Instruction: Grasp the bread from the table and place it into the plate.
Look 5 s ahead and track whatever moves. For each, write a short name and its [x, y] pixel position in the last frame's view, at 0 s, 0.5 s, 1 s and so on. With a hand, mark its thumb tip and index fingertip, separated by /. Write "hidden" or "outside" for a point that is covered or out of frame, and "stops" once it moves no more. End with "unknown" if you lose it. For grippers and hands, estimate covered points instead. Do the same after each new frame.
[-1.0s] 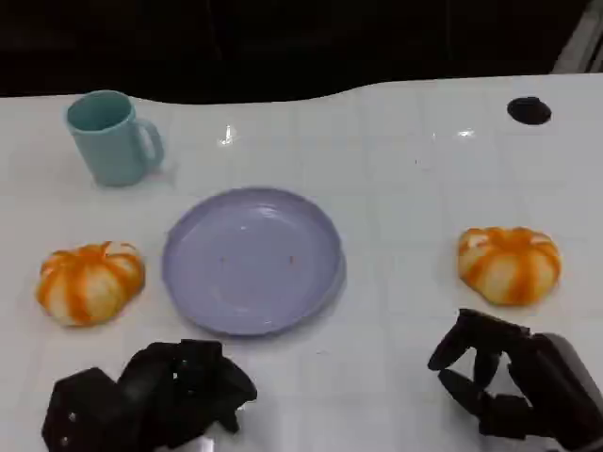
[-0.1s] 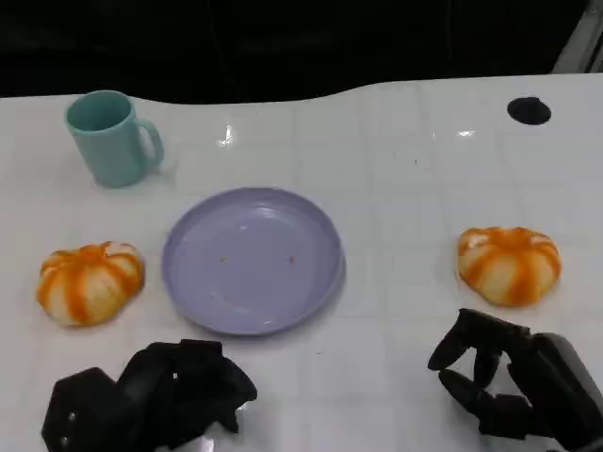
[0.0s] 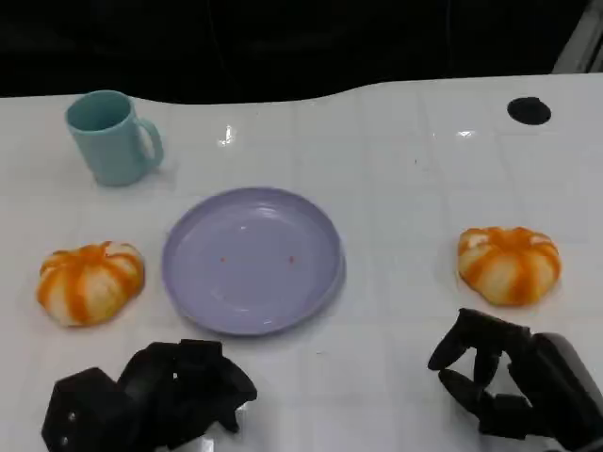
orange-striped bread bun: [509, 266] [509, 266] [509, 266] [509, 266] [509, 266] [509, 265] [508, 265] [496, 253] [442, 235] [367, 240] [314, 252]
right robot hand: [439, 374]/[431, 367] [446, 347]/[426, 317] [465, 324]/[447, 255] [484, 316]/[475, 209] [489, 310]/[471, 212] [490, 307]/[471, 224] [489, 305]/[475, 244] [478, 292]/[467, 245] [429, 275]/[416, 231] [362, 273]/[343, 224] [314, 268]/[292, 206]

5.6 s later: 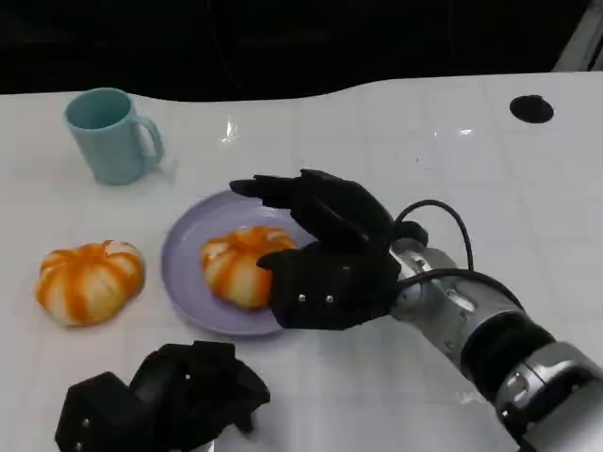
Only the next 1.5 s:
right robot hand: [257, 263]/[230, 186] [276, 276]/[249, 180] [326, 303]/[295, 200] [404, 329]/[377, 286]

